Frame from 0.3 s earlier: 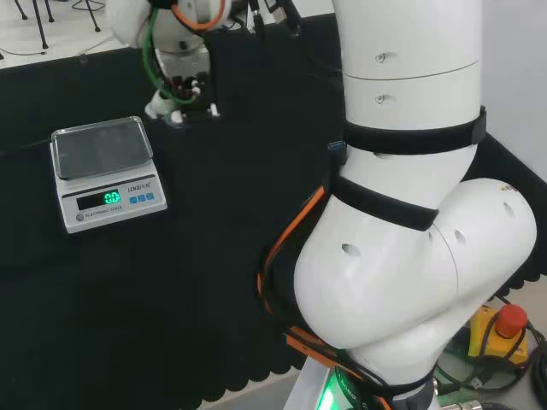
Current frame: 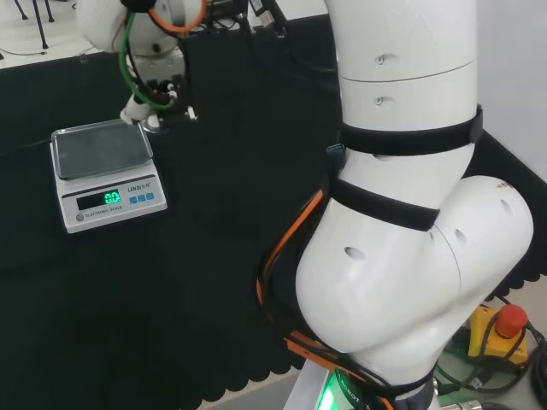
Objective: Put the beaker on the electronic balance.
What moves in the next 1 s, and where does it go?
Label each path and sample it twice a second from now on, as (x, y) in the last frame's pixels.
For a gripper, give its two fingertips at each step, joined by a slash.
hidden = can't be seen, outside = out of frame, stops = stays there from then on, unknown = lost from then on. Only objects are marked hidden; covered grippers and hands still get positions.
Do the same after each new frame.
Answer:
small glass beaker: (155, 118) (120, 126) (97, 143)
robot gripper: (140, 119)/(168, 114) (105, 128)/(133, 122) (83, 143)/(111, 138)

